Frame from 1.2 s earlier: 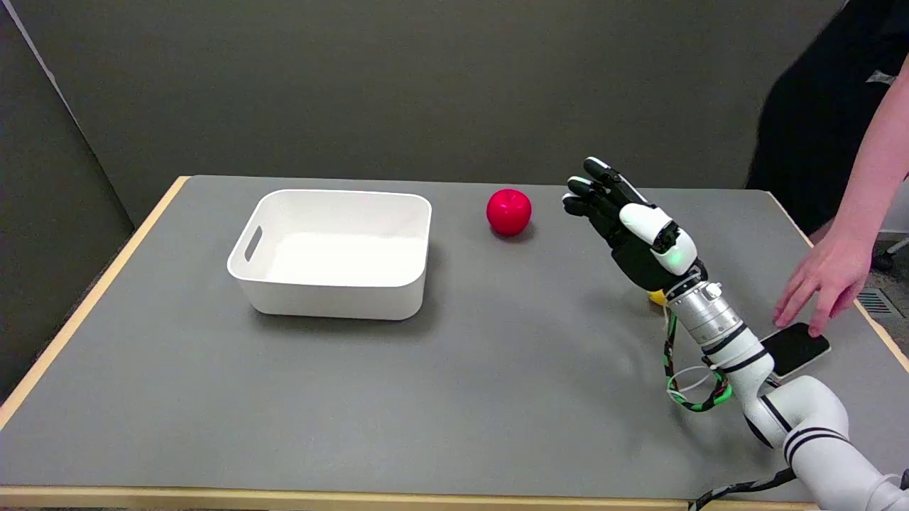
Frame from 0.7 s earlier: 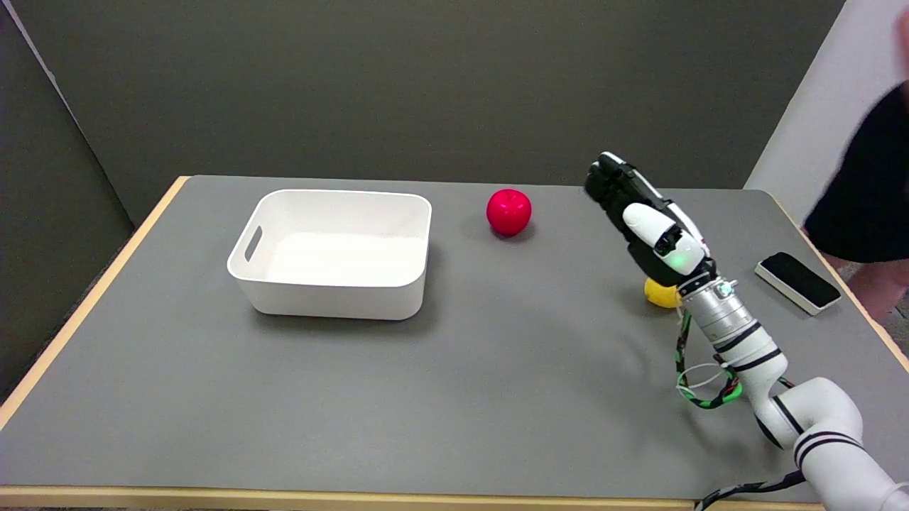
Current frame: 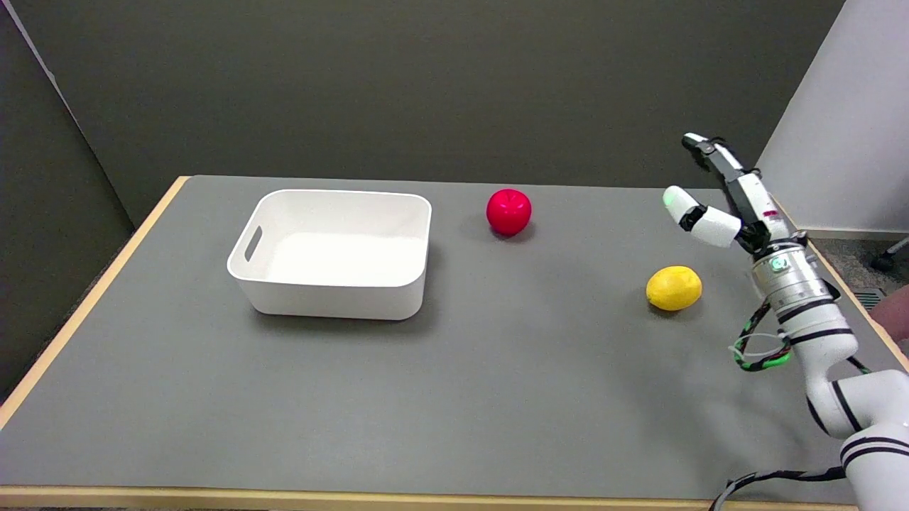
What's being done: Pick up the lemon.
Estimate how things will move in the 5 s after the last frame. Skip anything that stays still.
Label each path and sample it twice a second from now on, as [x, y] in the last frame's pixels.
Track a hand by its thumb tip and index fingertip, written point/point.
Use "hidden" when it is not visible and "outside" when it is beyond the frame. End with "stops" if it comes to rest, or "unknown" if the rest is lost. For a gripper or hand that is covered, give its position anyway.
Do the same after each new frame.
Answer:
yellow lemon: [673, 288] [673, 288] [673, 288] [673, 288] [672, 289] [667, 309] [658, 342] [625, 332] [595, 319] [591, 310] [610, 310]
robot hand: [670, 193]/[686, 138] [672, 199]/[695, 145] [660, 238]/[681, 186] [645, 265]/[660, 219] [639, 277]/[648, 237] [634, 269]/[639, 237] [624, 249]/[627, 228] [584, 218]/[585, 202] [547, 200]/[548, 184] [537, 204]/[539, 181] [564, 236]/[565, 200]

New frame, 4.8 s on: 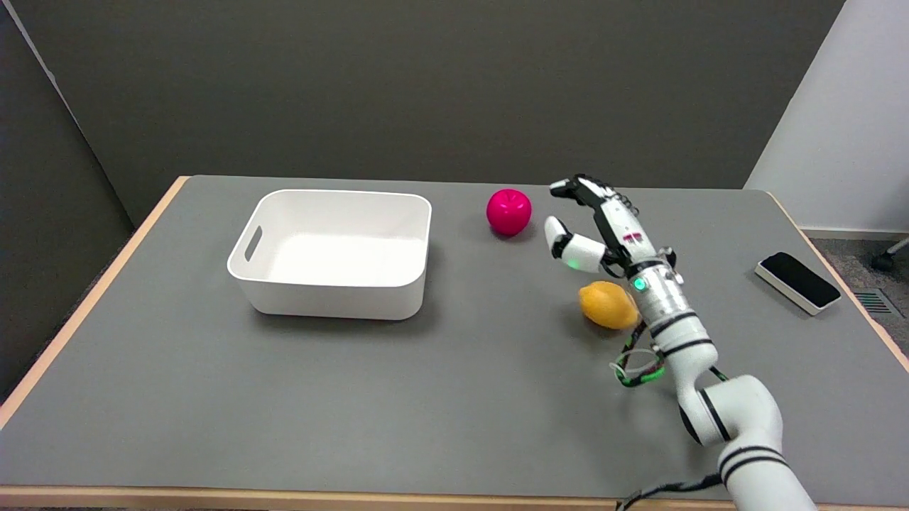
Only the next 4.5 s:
yellow lemon: [608, 305] [614, 318] [605, 324] [597, 331] [599, 333] [599, 334] [599, 334] [598, 334] [591, 333] [584, 329]
robot hand: [551, 223]/[554, 189] [584, 255]/[582, 217] [593, 297]/[587, 250] [603, 338]/[593, 283] [599, 345]/[589, 287] [599, 339]/[591, 277] [602, 355]/[601, 294] [597, 356]/[601, 298] [585, 357]/[597, 298] [571, 362]/[594, 299]

